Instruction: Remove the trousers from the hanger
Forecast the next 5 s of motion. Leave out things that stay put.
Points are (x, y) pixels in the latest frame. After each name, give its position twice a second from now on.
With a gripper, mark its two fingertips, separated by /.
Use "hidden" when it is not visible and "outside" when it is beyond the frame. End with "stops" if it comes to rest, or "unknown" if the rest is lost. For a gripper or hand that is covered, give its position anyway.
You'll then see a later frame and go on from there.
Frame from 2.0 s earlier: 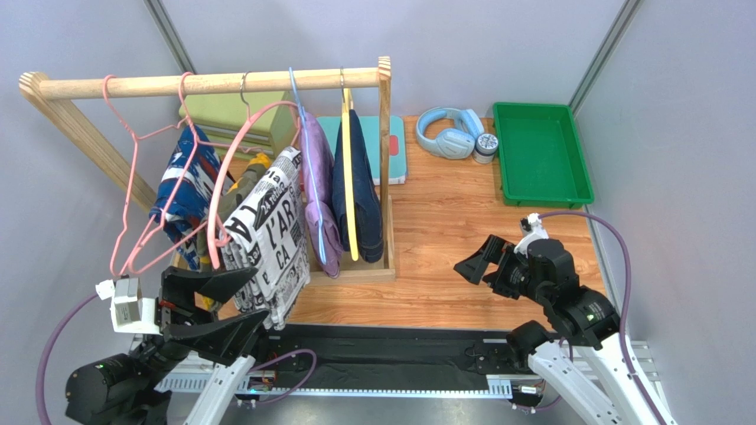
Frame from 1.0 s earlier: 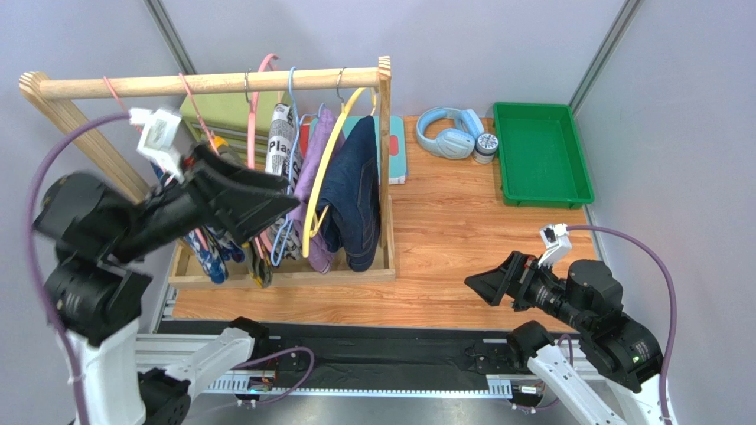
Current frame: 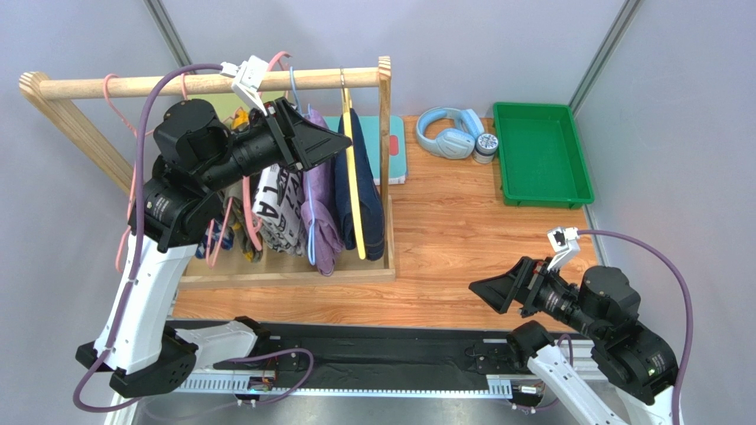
dark blue denim trousers: (359, 190) (357, 182) (358, 180) (355, 170) (350, 175) (344, 197) (335, 222) (317, 233) (306, 238) (299, 242) (298, 243)
yellow hanger: (352, 169) (350, 168) (353, 167) (349, 154) (340, 160) (324, 185) (303, 210) (287, 222) (275, 230) stops
purple garment: (321, 192) (324, 185) (325, 181) (323, 186) (316, 193) (302, 204) (319, 206) (317, 195) (313, 196) (307, 197) (307, 198)
blue patterned garment: (196, 195) (182, 202) (183, 199) (189, 200) (191, 201) (191, 201) (189, 203) (192, 194) (189, 203) (190, 189) (191, 192)
pink wire hanger: (144, 177) (128, 177) (127, 174) (137, 178) (145, 179) (155, 177) (154, 177) (151, 177) (149, 177) stops
left gripper: (347, 138)/(352, 143) (354, 139)/(358, 144) (360, 140)/(364, 144) (359, 138)/(363, 142) (351, 146)/(355, 151) (334, 168)/(336, 173) (306, 196)/(308, 201) (291, 203)/(293, 207) (273, 210)/(274, 215) stops
right gripper: (469, 286)/(500, 312) (470, 289)/(502, 315) (471, 289)/(503, 316) (474, 291)/(507, 319) (475, 292)/(508, 320) (476, 294)/(508, 321) (454, 268)/(482, 286) (386, 299)/(407, 332) (358, 270)/(317, 336) (321, 265)/(272, 311) (339, 244)/(279, 300)

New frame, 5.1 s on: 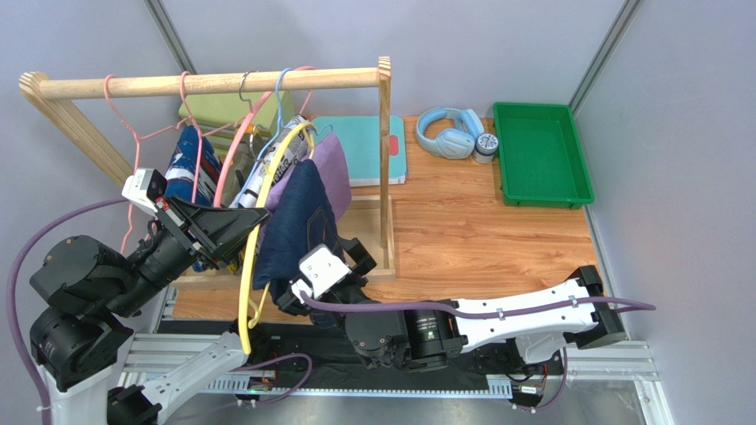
dark blue denim trousers: (298, 243) (303, 246) (297, 245) (296, 243) (296, 237) (302, 243) (306, 250) (297, 252) (312, 229) (373, 215) (442, 217)
yellow hanger: (270, 233) (271, 235) (269, 236) (268, 236) (264, 236) (254, 244) (263, 240) (264, 238) (267, 236) (266, 237) (263, 241)
purple garment: (307, 198) (306, 200) (305, 199) (304, 199) (301, 199) (294, 208) (300, 204) (295, 204) (293, 205) (292, 208) (295, 211)
pink wire hanger: (143, 177) (143, 177) (143, 177) (141, 177) (136, 177) (126, 177) stops
left gripper: (267, 210)/(268, 215) (266, 212)/(267, 217) (267, 212)/(268, 217) (267, 212)/(268, 217) (262, 214)/(263, 219) (242, 220)/(243, 225) (253, 218)/(254, 223) (255, 221)/(256, 226) (260, 223)/(261, 228) (259, 227)/(260, 232) (259, 233)/(260, 237)
right gripper: (343, 240)/(280, 297) (343, 235)/(284, 293) (327, 236)/(266, 294) (310, 231)/(262, 286) (293, 241)/(265, 276) (307, 238)/(283, 268) (321, 224)/(301, 245) (315, 216)/(303, 236) (347, 197)/(343, 215) (434, 180)/(428, 200) (480, 174)/(473, 191)

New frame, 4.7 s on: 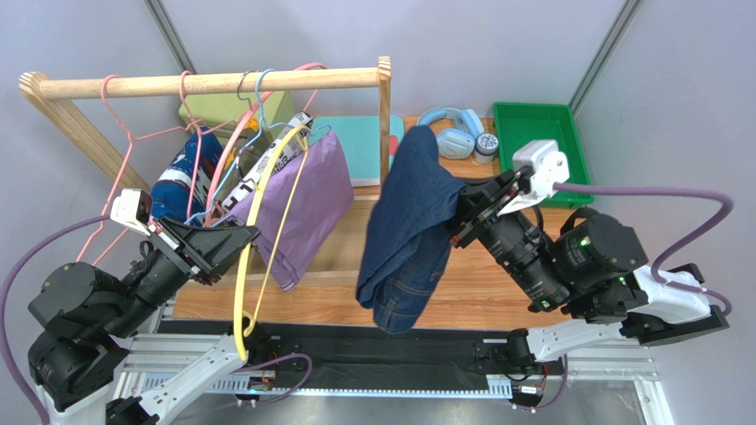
dark blue denim trousers: (409, 229) (460, 211) (504, 198) (523, 191) (541, 153) (565, 122) (539, 147) (514, 175) (517, 179) stops
yellow hanger: (265, 238) (262, 243) (259, 239) (261, 226) (273, 221) (285, 221) stops
purple garment: (295, 208) (295, 213) (299, 211) (310, 200) (323, 199) (330, 203) (333, 208) (334, 212) stops
black and white printed garment: (263, 177) (263, 176) (265, 178) (275, 182) stops
left gripper: (257, 229)/(259, 234) (259, 234)/(260, 239) (261, 231)/(263, 236) (267, 221)/(268, 225) (278, 225)/(279, 230) (285, 241)/(286, 246) (284, 255)/(284, 260) (281, 261)/(281, 265) stops
right gripper: (461, 194)/(454, 215) (490, 164)/(483, 178) (525, 137)/(518, 148) (553, 116)/(546, 125) (578, 65)/(570, 76) (611, 20)/(601, 32) (578, 60)/(570, 70) (549, 114)/(543, 123) (562, 129)/(556, 137) (542, 154)/(530, 148) (526, 182)/(505, 172)

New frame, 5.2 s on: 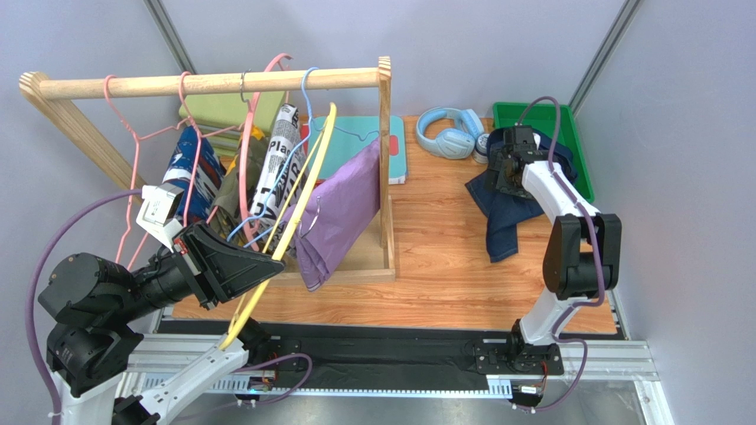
dark blue denim trousers: (520, 182) (520, 182) (520, 183) (528, 187) (537, 169) (533, 176) (533, 174) (533, 172) (535, 166) (538, 153) (536, 153)
right gripper: (520, 192)/(495, 183) (515, 178)/(493, 169) (510, 173)/(497, 168) (527, 146)/(519, 144) (541, 121)/(534, 125) (545, 143)/(533, 135) (542, 176)/(520, 163) (530, 187)/(509, 177) (532, 171)/(522, 166) (538, 143)/(530, 140) (544, 139)/(530, 130)

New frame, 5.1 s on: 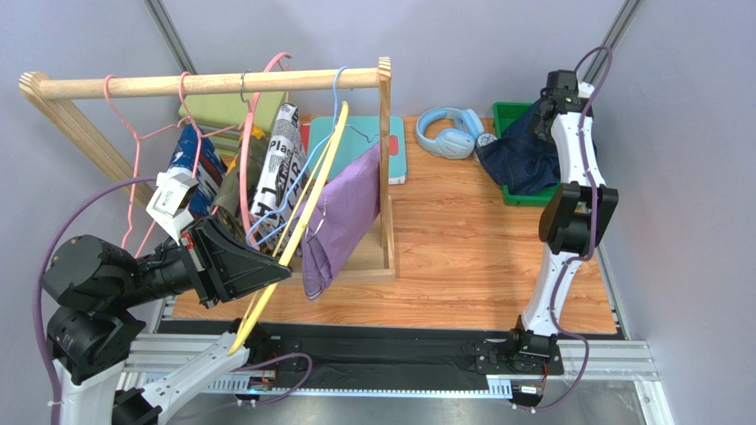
yellow hanger: (297, 228) (297, 228) (297, 228) (297, 228) (297, 228) (297, 228) (297, 228) (295, 229) (283, 232) (252, 237) (269, 220)
purple garment: (341, 218) (341, 218) (341, 218) (341, 218) (341, 218) (341, 218) (341, 218) (341, 220) (334, 223) (311, 223) (320, 193)
left gripper: (291, 269)/(291, 274) (291, 269)/(291, 274) (291, 269)/(291, 274) (291, 269)/(291, 274) (291, 269)/(291, 274) (291, 269)/(291, 274) (291, 269)/(291, 274) (290, 269)/(290, 274) (278, 267)/(278, 272) (250, 263)/(250, 268) (275, 235)/(276, 241)
right gripper: (546, 138)/(530, 127) (510, 141)/(492, 125) (513, 148)/(497, 136) (517, 143)/(501, 131) (515, 138)/(500, 126) (525, 142)/(515, 135) (551, 150)/(540, 142) (549, 176)/(532, 162) (530, 174)/(518, 161) (449, 203)/(472, 211) (413, 234)/(430, 249)

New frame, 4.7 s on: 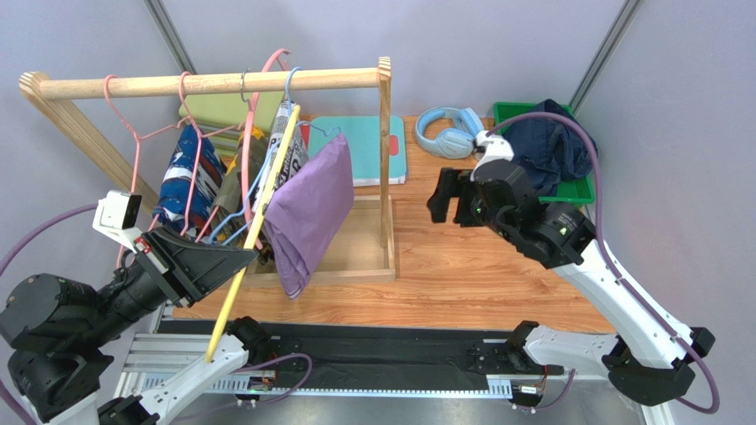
yellow hanger: (254, 234) (280, 212) (286, 214) (273, 225) (272, 229) (274, 237) (286, 227) (311, 190) (330, 169) (341, 165) (362, 168)
purple garment: (308, 212) (330, 181) (342, 195) (331, 202) (335, 199) (333, 196) (330, 195) (330, 196) (331, 198) (330, 195) (334, 184)
pink wire hanger: (142, 177) (144, 177) (144, 177) (144, 177) (142, 177) (137, 177) (130, 177) (125, 175) stops
left gripper: (255, 251)/(255, 256) (289, 226)/(290, 232) (286, 237)/(286, 243) (274, 251)/(274, 256) (277, 242)/(277, 248) (276, 252)/(276, 257) (289, 233)/(289, 238) (324, 168)/(324, 174) (344, 132)/(344, 139) (355, 128)/(355, 135) (371, 129)/(369, 136)
right gripper: (432, 218)/(458, 224) (404, 244)/(416, 266) (439, 242)/(459, 269) (428, 249)/(448, 275) (429, 251)/(450, 277) (434, 251)/(456, 278) (437, 252)/(460, 279) stops

